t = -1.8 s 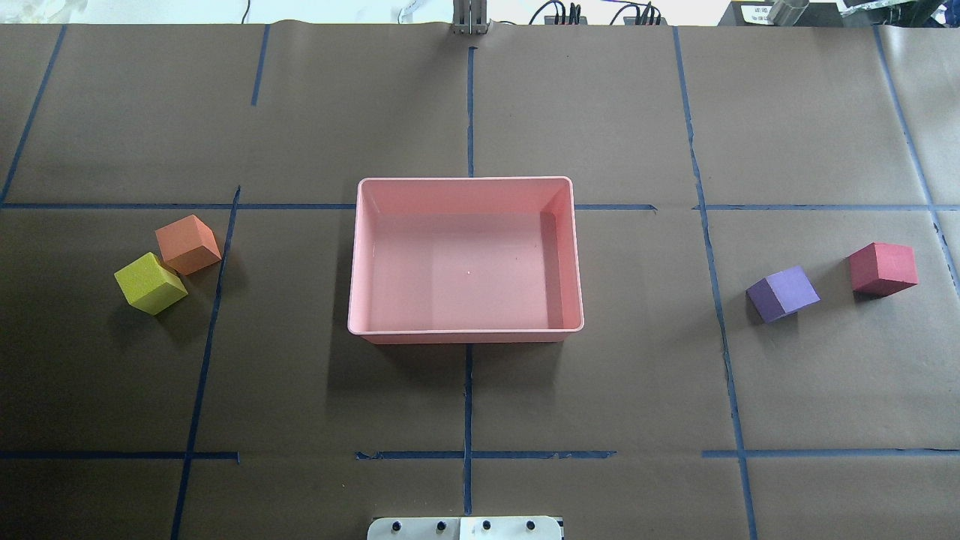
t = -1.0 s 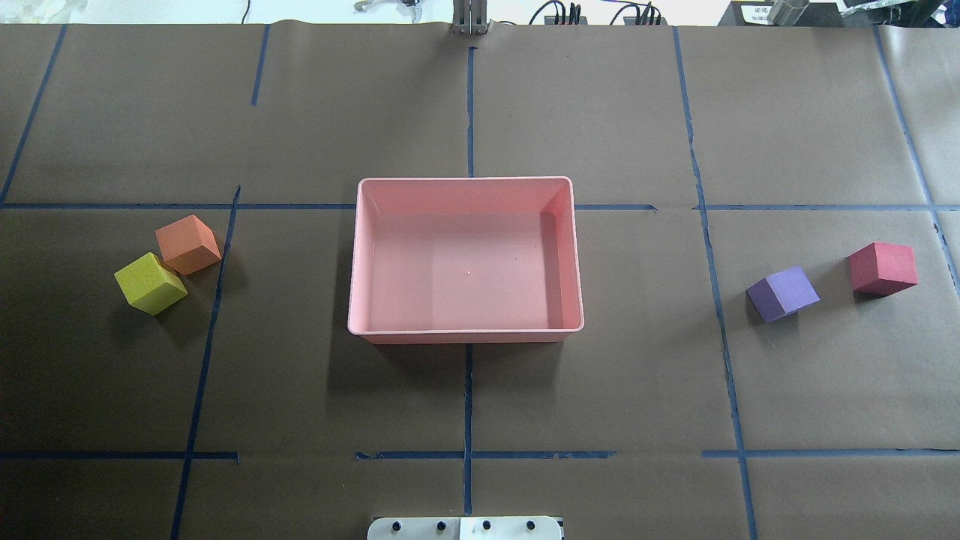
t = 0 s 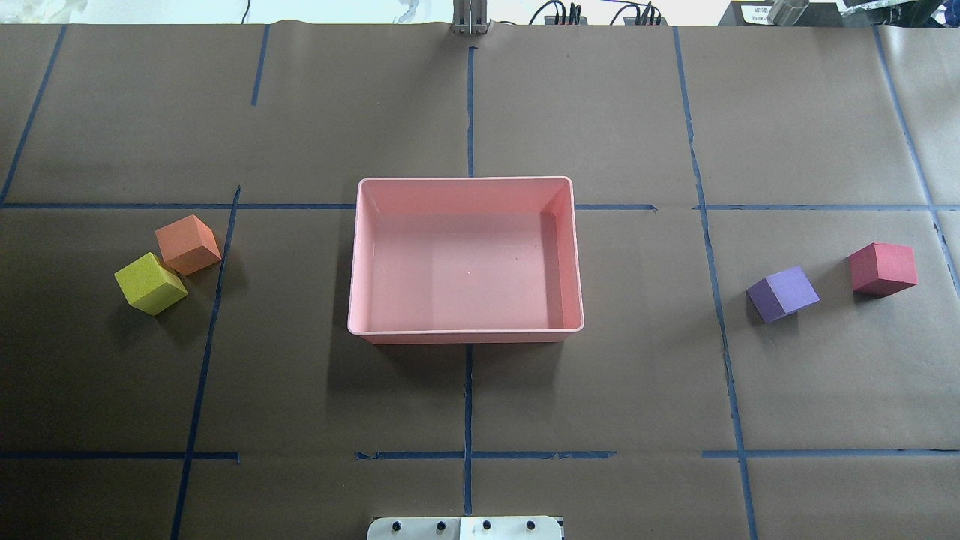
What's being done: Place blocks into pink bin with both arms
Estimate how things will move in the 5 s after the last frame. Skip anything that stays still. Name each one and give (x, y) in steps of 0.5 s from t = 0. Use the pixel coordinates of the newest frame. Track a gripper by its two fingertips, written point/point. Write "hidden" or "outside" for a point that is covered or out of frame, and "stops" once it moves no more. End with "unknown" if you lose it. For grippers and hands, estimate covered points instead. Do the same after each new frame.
yellow block: (150, 283) (150, 283) (150, 283) (150, 283) (150, 283) (152, 284) (158, 287) (168, 295) (195, 278) (363, 247) (405, 274)
robot's left gripper: outside outside outside/(48, 237) (86, 247)/(120, 283) (126, 255)/(155, 296) (130, 260)/(158, 301) (141, 276)/(165, 314) (160, 283)/(177, 308) (223, 250)/(249, 263) (342, 249)/(375, 252) (398, 272)/(432, 274)
robot's right gripper: outside outside outside outside outside outside outside outside (874, 270)/(919, 258) (808, 282)/(854, 267) (770, 291)/(817, 274)

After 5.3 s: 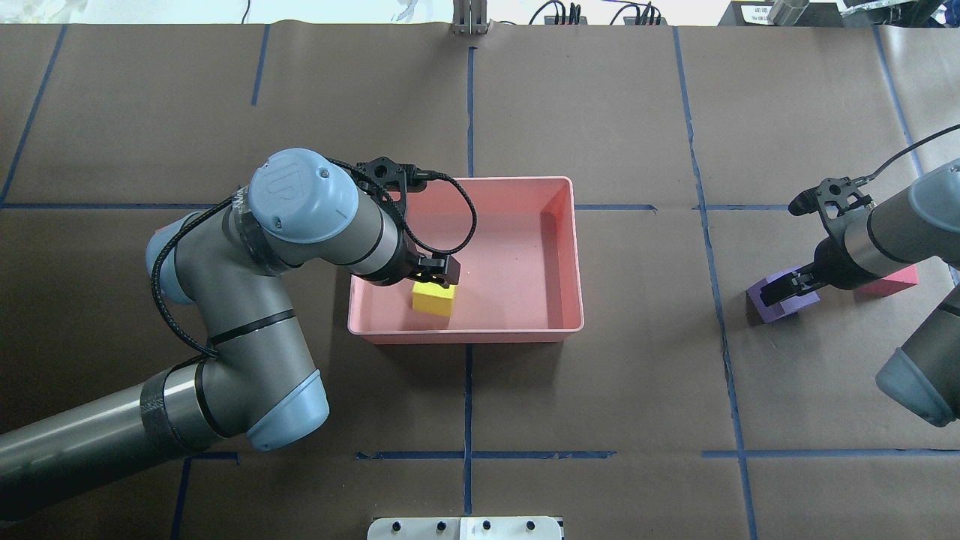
yellow block: (434, 293) (470, 297) (468, 306) stops
orange block: (187, 245) (187, 245) (187, 245) (187, 245) (187, 245) (187, 245) (189, 245) (190, 246) (192, 247) (196, 245) (218, 232)
purple block: (782, 294) (782, 294) (770, 273) (662, 246) (548, 273) (534, 276) stops
robot's left gripper: (396, 277)/(444, 281) (385, 272)/(444, 278) (297, 258)/(354, 272) (182, 220)/(231, 252) (124, 182)/(162, 221) (148, 188)/(176, 227) (166, 203)/(187, 243) (173, 215)/(192, 254) (181, 231)/(200, 269) (188, 233)/(205, 265) (213, 224)/(231, 245)
robot's right gripper: (764, 299)/(811, 282) (757, 307)/(795, 291) (745, 283)/(777, 270) (628, 255)/(668, 251) (510, 273)/(552, 275) (483, 283)/(538, 286) (498, 280)/(559, 284) (510, 268)/(571, 273) (545, 260)/(606, 265) (650, 245)/(711, 244) (780, 234)/(838, 222)

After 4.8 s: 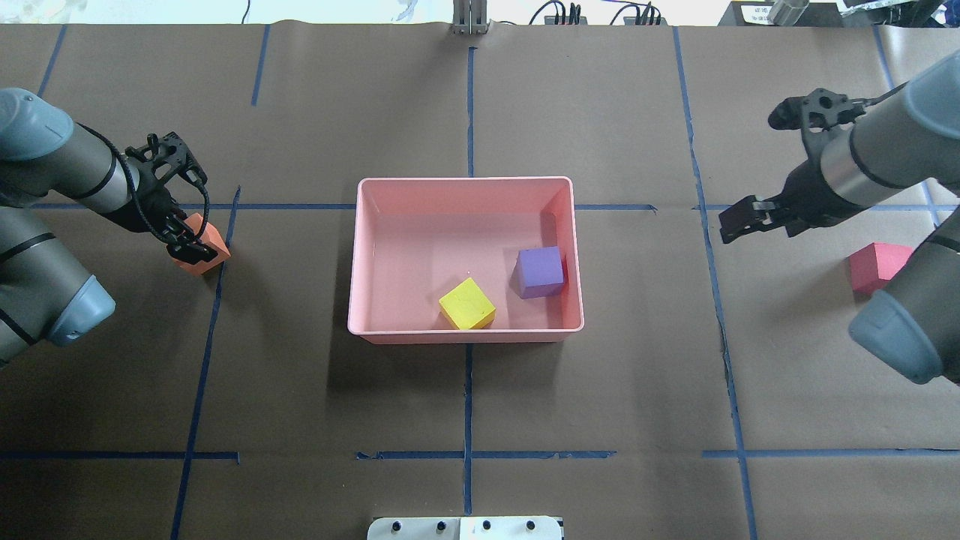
orange block: (199, 243) (273, 221) (384, 218) (419, 226) (454, 234) stops
red block: (882, 268) (882, 268) (882, 268) (882, 268) (882, 268) (882, 268) (882, 268) (882, 268) (851, 250) (753, 226) (608, 249)
robot's left gripper: (200, 232)/(215, 255) (277, 201)/(302, 214) (385, 216)/(416, 221) (400, 239)/(442, 248) (394, 238)/(446, 251) (397, 241)/(450, 253) (401, 243)/(453, 257) (399, 226)/(453, 239) (326, 200)/(379, 217) (206, 206)/(254, 236) (119, 208)/(162, 245)
robot's right gripper: (733, 237)/(792, 229) (862, 228)/(915, 208) (916, 237)/outside (922, 251)/outside (905, 245)/outside (875, 249)/(930, 253) (864, 256)/(919, 259) (858, 266)/(907, 268) (846, 254)/(880, 255) (752, 215)/(786, 222) (579, 243)/(614, 256)

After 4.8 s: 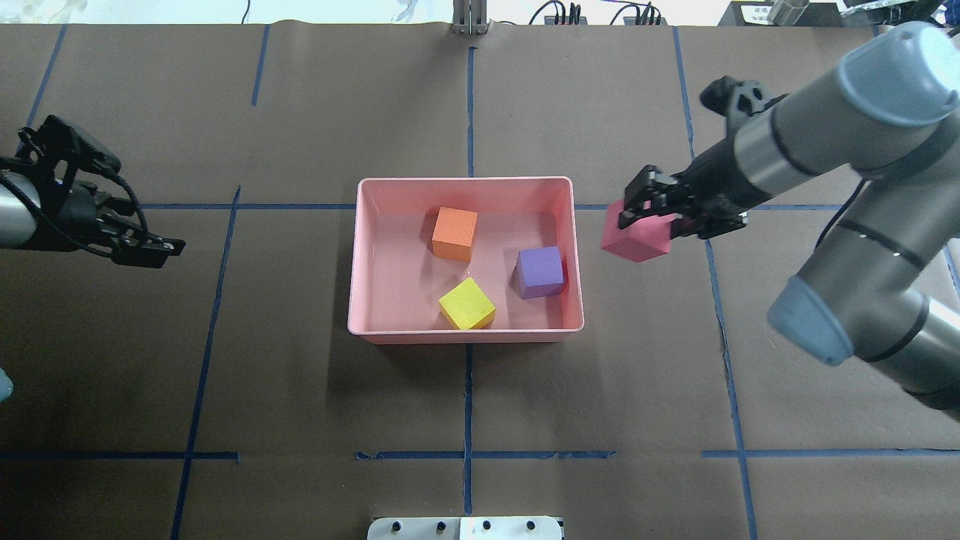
red block: (638, 231) (549, 285) (532, 298) (521, 307) stops
robot's left gripper: (141, 209)/(185, 246) (107, 207)/(149, 244) (104, 208)/(146, 245) (68, 217)/(109, 257) outside outside outside outside outside outside outside
robot's right gripper: (628, 225)/(664, 237) (536, 278)/(570, 290) (519, 296)/(562, 308) (540, 273)/(599, 291) (679, 237)/(739, 251) (821, 255)/(879, 256) (927, 277)/outside outside outside outside outside

